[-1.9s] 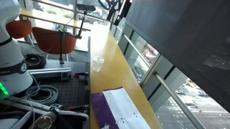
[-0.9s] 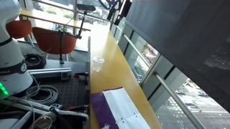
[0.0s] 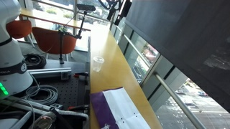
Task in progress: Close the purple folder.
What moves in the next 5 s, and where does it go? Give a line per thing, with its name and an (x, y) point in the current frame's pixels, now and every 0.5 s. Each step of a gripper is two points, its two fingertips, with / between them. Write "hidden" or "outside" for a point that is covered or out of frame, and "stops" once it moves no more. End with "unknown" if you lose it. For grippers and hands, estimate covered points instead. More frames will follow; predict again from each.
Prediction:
gripper: (116, 25)/(109, 20) (116, 25)/(109, 20) (124, 33)/(116, 29) (152, 73)/(138, 63) (160, 104)/(144, 87) outside/(146, 119) outside outside outside outside outside

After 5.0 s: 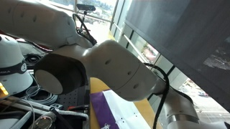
purple folder with white pages: (120, 117) (120, 117) (120, 116) (119, 115) (118, 113) (117, 112) (117, 112) (117, 112) (117, 112) (117, 111) (117, 110)

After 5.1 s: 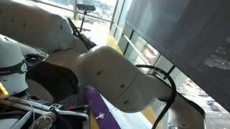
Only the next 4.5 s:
purple folder with white pages: (116, 110) (120, 112) (128, 118) (132, 120) (132, 117) (132, 114) (139, 118) stops
gripper: outside outside outside (174, 125)/(174, 125) (158, 107)/(158, 107) (146, 96)/(146, 96) (144, 87)/(138, 81) (163, 76)/(152, 68) (186, 64)/(170, 57) (200, 56)/(180, 52)

